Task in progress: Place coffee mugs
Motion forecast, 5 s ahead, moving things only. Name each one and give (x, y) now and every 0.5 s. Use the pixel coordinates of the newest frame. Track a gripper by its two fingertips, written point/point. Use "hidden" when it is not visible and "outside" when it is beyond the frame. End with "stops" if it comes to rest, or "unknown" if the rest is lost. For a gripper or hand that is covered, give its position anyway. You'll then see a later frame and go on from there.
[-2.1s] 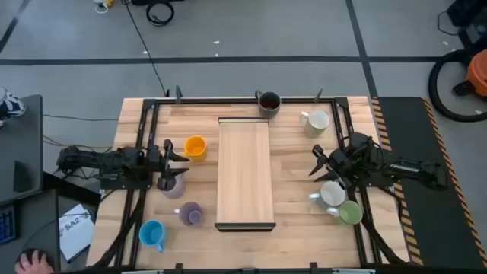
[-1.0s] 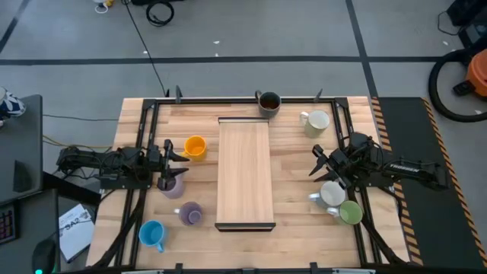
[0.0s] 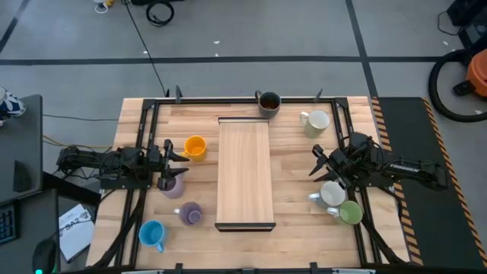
robot's right gripper: (313, 180)/(309, 175) (309, 175)/(306, 169) (313, 149)/(312, 142) (325, 139)/(325, 131) (326, 125)/(326, 116) (311, 111)/(319, 103) (308, 106)/(319, 98) (305, 115)/(316, 108) (300, 117)/(310, 110) (302, 120)/(312, 113) (303, 126)/(312, 119)

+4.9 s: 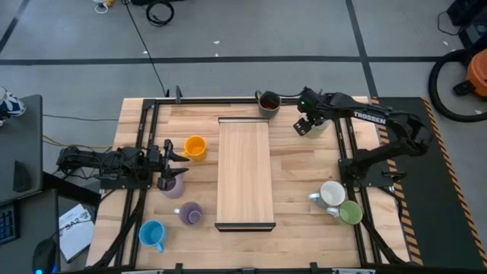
white mug: (316, 124) (316, 124) (313, 123) (311, 116) (300, 112) (276, 115) (256, 119) (249, 122) (247, 123) stops
robot's right gripper: (303, 125)/(313, 118) (305, 128)/(309, 124) (306, 127)/(307, 126) (308, 121)/(309, 120) (295, 114)/(296, 113) (271, 120)/(273, 119) (251, 125)/(252, 124) (245, 129)/(247, 128) (242, 129)/(244, 127) (238, 131)/(241, 127) (237, 134)/(241, 129)

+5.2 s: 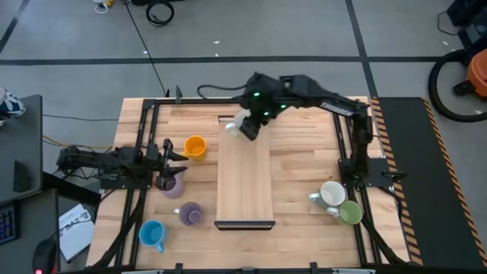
white mug: (245, 125) (245, 125) (245, 125) (245, 125) (245, 125) (245, 125) (242, 124) (237, 125) (232, 125) stops
robot's left gripper: (189, 159)/(188, 167) (184, 149)/(183, 156) (207, 135)/(208, 143) (236, 119)/(239, 127) (253, 124)/(255, 132) (249, 126)/(251, 134) (249, 128)/(249, 130) (242, 128)/(243, 128) (238, 128)/(239, 129) stops
robot's right gripper: (241, 131)/(245, 126) (275, 124)/(277, 116) (286, 118)/(288, 111) (287, 112)/(290, 106) stops

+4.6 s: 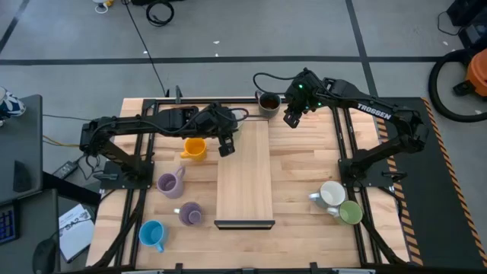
robot's left gripper: (236, 128)/(237, 130) (236, 125)/(238, 132) (234, 123)/(236, 130) (205, 141)/(207, 149) (203, 160)/(205, 167) stops
robot's right gripper: (284, 113)/(288, 107) (284, 113)/(288, 107) (284, 112)/(288, 107) (284, 111)/(287, 106) (282, 111)/(286, 106) (272, 104)/(274, 96) (271, 113)/(272, 105) (272, 114)/(272, 106) (272, 114)/(272, 106) (270, 116)/(271, 110) (278, 118)/(278, 116)

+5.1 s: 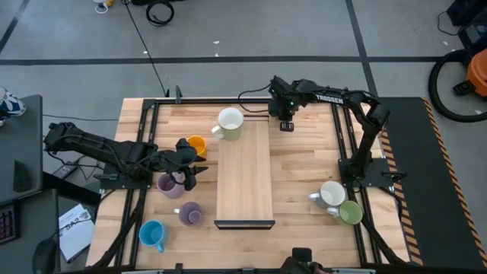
dark gray mug: (279, 106) (283, 109) (299, 126) (298, 154) (299, 156) (300, 158) (301, 158) (300, 157) (301, 155) stops
robot's right gripper: (281, 120)/(281, 118) (286, 121)/(286, 119) (303, 140)/(302, 137) (307, 166)/(305, 164) (307, 169)/(306, 167) (307, 170)/(305, 167) (308, 170)/(305, 165) (307, 171)/(305, 164) (301, 168)/(301, 161) (295, 161)/(300, 156) (291, 154)/(296, 151)

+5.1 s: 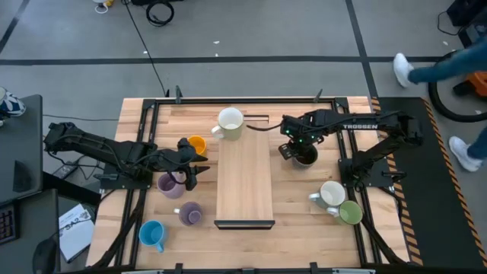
dark gray mug: (304, 155) (304, 154) (305, 153) (305, 153) (305, 153) (305, 153) (307, 152) (306, 150) (301, 150) (295, 145) (286, 138)
robot's right gripper: (291, 154)/(297, 152) (289, 151)/(296, 149) (295, 160)/(301, 156) (299, 162)/(304, 158) (291, 156)/(297, 153) (293, 157)/(299, 155) (296, 158)/(299, 156) (297, 159)/(298, 158) (298, 162)/(298, 160) (298, 158)/(298, 156) (291, 150)/(290, 147)

